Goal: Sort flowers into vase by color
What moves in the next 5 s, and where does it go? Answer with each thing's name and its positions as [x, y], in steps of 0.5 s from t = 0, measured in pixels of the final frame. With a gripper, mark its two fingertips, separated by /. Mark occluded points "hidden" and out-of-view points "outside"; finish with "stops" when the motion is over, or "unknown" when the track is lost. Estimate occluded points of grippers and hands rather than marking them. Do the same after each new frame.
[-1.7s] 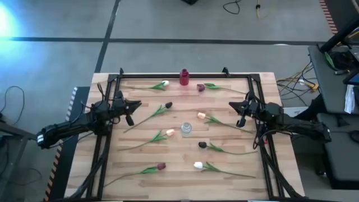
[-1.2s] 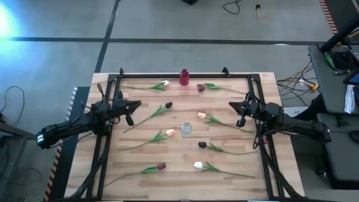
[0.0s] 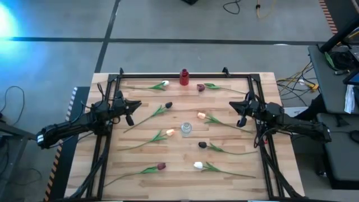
purple tulip: [216, 88] [216, 88] [216, 88] [216, 88] [216, 88] [216, 88] [217, 87] [215, 84] [203, 70] [192, 56] [189, 48]
robot's right gripper: [228, 104]/[228, 104] [227, 105]/[227, 105] [225, 105]/[225, 104] [214, 100]/[215, 100] [209, 89]/[209, 89] [208, 88]/[210, 84] [211, 87]/[212, 84] [210, 83]/[210, 83] [197, 68]/[197, 67] [188, 50]/[188, 50] [188, 40]/[188, 40]

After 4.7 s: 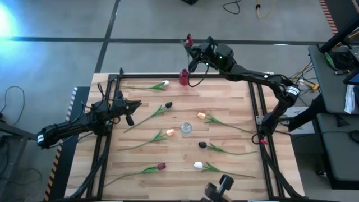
purple tulip: [188, 52] [190, 45] [188, 49] [185, 54] [183, 58] [183, 57] stops
robot's right gripper: [186, 47]/[186, 47] [188, 39]/[188, 39] [185, 42]/[185, 42] [181, 52]/[181, 51] [181, 55]/[181, 55] [180, 60]/[183, 56] [185, 61]/[188, 57] [197, 85]/[197, 85] [214, 116]/[214, 116] [221, 145]/[222, 142] [216, 151]/[218, 144]

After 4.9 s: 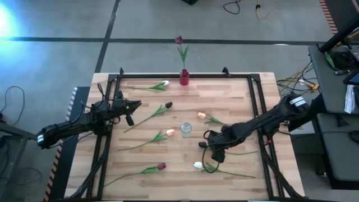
black tulip: [221, 149] [221, 149] [210, 134] [195, 99] [184, 70] [183, 60] [185, 58] [187, 56] [188, 55] [190, 59] [192, 61]
robot's right gripper: [216, 151]/[218, 144] [214, 151]/[216, 147] [204, 143]/[204, 143] [187, 93]/[187, 93] [183, 60]/[183, 60] [182, 53]/[182, 53] [184, 51]/[184, 51] [189, 50]/[189, 50] [191, 50]/[191, 50] [191, 52]/[193, 51] [191, 57]/[195, 53]

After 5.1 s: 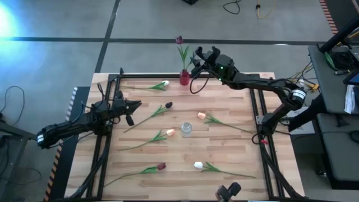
black tulip: [192, 61] [191, 58] [184, 53] stops
purple tulip: [141, 173] [141, 173] [141, 173] [141, 173] [141, 173] [141, 173] [141, 173] [141, 173] [141, 171] [148, 150] [163, 107]
peach tulip: [151, 140] [151, 140] [151, 140] [151, 140] [151, 140] [151, 140] [151, 140] [151, 140] [151, 140] [152, 140] [160, 129]
robot's left gripper: [141, 102]/[142, 103] [141, 102]/[142, 103] [141, 101]/[141, 102] [146, 110]/[146, 110] [153, 125]/[153, 125] [145, 154]/[145, 154] [146, 170]/[146, 173] [145, 170]/[146, 176] [145, 171]/[146, 174] [155, 151]/[155, 151] [164, 99]/[164, 99]
robot's right gripper: [191, 57]/[196, 53] [193, 59]/[199, 53] [197, 59]/[202, 53] [199, 69]/[199, 69] [200, 88]/[200, 88] [199, 92]/[199, 92] [199, 94]/[199, 94] stops

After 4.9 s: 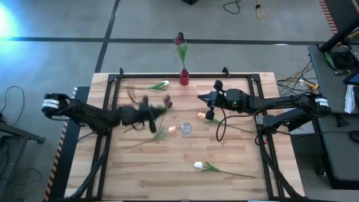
purple tulip: [163, 115] [165, 80] [171, 62] [174, 50] [175, 51] [178, 56] [177, 59] [175, 61] stops
peach tulip: [154, 138] [178, 103] stops
robot's left gripper: [167, 110]/[167, 110] [170, 74]/[170, 74] [181, 55]/[181, 55] [175, 45]/[175, 45] [177, 48]/[177, 48] [181, 55]/[182, 57] [180, 60]/[181, 64] [170, 59]/[172, 65] [160, 77]/[161, 83] [156, 102]/[158, 107] [156, 108]/[158, 112]

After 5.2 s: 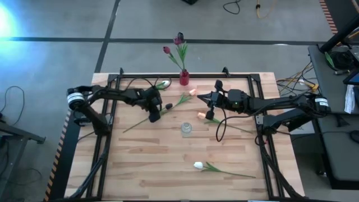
black tulip: [153, 116] [150, 113] [162, 94] [171, 90] [173, 90] [174, 91] [176, 89] [183, 78] [186, 76] [191, 66] [194, 58]
robot's left gripper: [157, 109]/[158, 114] [156, 110]/[156, 111] [165, 91]/[165, 91] [173, 88]/[173, 88] [177, 87]/[177, 87] [177, 89]/[177, 89] [176, 85]/[176, 89] [172, 82]/[175, 89] [166, 82]/[169, 89] [161, 85]/[164, 92] [160, 86]/[163, 93]
robot's right gripper: [197, 96]/[197, 96] [198, 98]/[198, 98] [197, 97]/[197, 97] [179, 93]/[181, 89] [176, 90]/[177, 86] [176, 88]/[177, 86] [179, 81]/[179, 81] [186, 71]/[186, 71] [188, 70]/[188, 70] [195, 60]/[195, 60] [197, 48]/[197, 48]

